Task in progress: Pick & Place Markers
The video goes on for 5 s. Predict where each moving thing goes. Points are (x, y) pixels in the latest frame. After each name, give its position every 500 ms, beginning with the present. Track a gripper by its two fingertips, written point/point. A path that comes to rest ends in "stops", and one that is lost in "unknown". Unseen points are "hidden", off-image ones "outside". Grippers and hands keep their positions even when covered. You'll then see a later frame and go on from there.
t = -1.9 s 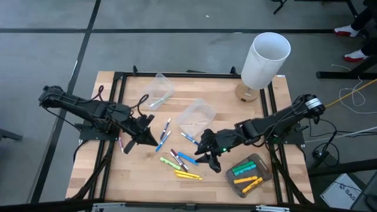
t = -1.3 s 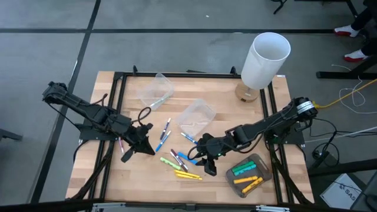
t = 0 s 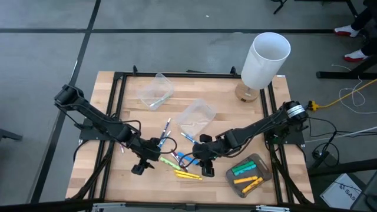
robot's left gripper: (158, 162)/(154, 168) (159, 159)/(155, 166) (161, 159)/(157, 166) (164, 159)/(161, 166) (166, 158)/(162, 165) (166, 157)/(163, 164) (167, 158)/(164, 165) (167, 157)/(163, 164) (165, 160)/(163, 163) stops
robot's right gripper: (196, 164)/(196, 157) (191, 163)/(191, 156) stops

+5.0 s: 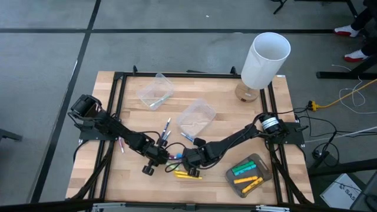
thick blue marker: (188, 157) (188, 156) (191, 154) (197, 154) (215, 163) (237, 173) (250, 177) (249, 174) stops
light green marker: (168, 164) (167, 162) (167, 157) (167, 152) stops
robot's left gripper: (163, 161)/(162, 164) (165, 161)/(164, 163) (160, 152)/(159, 155) stops
robot's right gripper: (190, 160)/(190, 157) (191, 157)/(191, 155) (194, 155)/(194, 152) (199, 155)/(199, 152) (218, 165)/(218, 161) (246, 177)/(245, 174) (255, 179)/(254, 176) (253, 177)/(252, 175) (254, 178)/(252, 174) (254, 178)/(252, 174) (251, 181)/(249, 176)

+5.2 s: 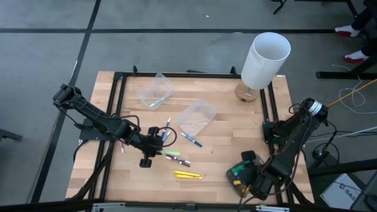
light green marker: (168, 152) (179, 153) (183, 130) (172, 107) (171, 102) stops
robot's left gripper: (162, 151)/(162, 154) (173, 152)/(172, 155) (182, 131)/(182, 134) (171, 108)/(170, 111) (170, 105)/(170, 108) (171, 102)/(171, 106) stops
robot's right gripper: (243, 178)/(242, 173) (221, 165)/(221, 159) (204, 149)/(205, 143) (183, 123)/(185, 117) (178, 111)/(180, 102) (176, 105)/(179, 92) (172, 102)/(174, 90) (169, 103)/(171, 90) (168, 101)/(170, 92) (169, 98)/(169, 95) (169, 99)/(169, 96)

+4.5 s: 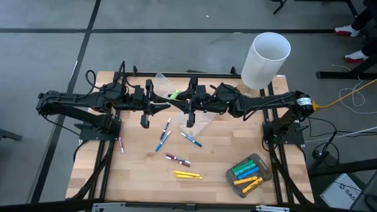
light green marker: (173, 98) (172, 99) (172, 101) (172, 102) (174, 102) (177, 100) (181, 98) hidden hidden (200, 103) (197, 99)
robot's left gripper: (171, 102)/(171, 105) (171, 100)/(170, 107) (169, 103)/(169, 112) (164, 102)/(165, 111) (159, 97)/(162, 105) (158, 96)/(162, 103) (155, 88)/(159, 95) (153, 85)/(158, 91) stops
robot's right gripper: (169, 98)/(169, 95) (169, 99)/(169, 96) (169, 101)/(169, 98) (169, 103)/(169, 100) (172, 102)/(172, 99) (175, 99)/(176, 96) (178, 98)/(179, 96) (183, 97)/(184, 95) (187, 100)/(188, 97) (193, 105)/(194, 103) (190, 98)/(191, 96)

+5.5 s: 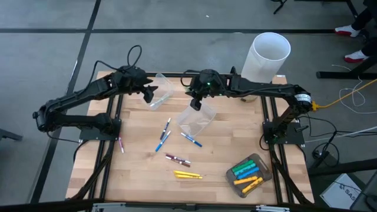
light green marker: (191, 93) (183, 92) (181, 87) (180, 84) (180, 83) (178, 81) (176, 79) (174, 78) (177, 86) (191, 108) (216, 139)
robot's left gripper: (153, 82)/(158, 87) (159, 84)/(163, 90) (157, 81)/(162, 87) (154, 77)/(159, 83) (154, 77)/(159, 82) (162, 76)/(165, 82) (167, 78)/(168, 85) (169, 80)/(169, 87) stops
robot's right gripper: (187, 92)/(188, 89) (180, 93)/(181, 91) (178, 88)/(179, 86) (179, 84)/(180, 82) (179, 83)/(179, 81) (177, 81)/(178, 79) (173, 78)/(174, 76) (172, 78)/(172, 75) (172, 83)/(172, 81) (188, 110)/(188, 108) (214, 141)/(213, 139)

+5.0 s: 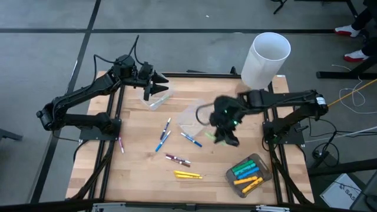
light green marker: (216, 139) (232, 157) (244, 167) (247, 173) (249, 176) stops
robot's left gripper: (169, 82)/(169, 88) (169, 82)/(169, 88) (169, 82)/(169, 88) (169, 82)/(169, 88) (169, 82)/(169, 88) (169, 82)/(169, 88) (169, 81)/(169, 88) (169, 82)/(169, 88) (170, 86)/(169, 92) (173, 100)/(170, 107) (173, 114)/(168, 121)
robot's right gripper: (214, 141)/(213, 139) (231, 161)/(230, 158) (248, 169)/(247, 166) (252, 175)/(251, 172) (251, 176)/(251, 173) (253, 177)/(252, 174) (254, 179)/(251, 174) (250, 179)/(248, 174) (237, 169)/(236, 167) (220, 151)/(221, 149) (214, 145)/(214, 143)

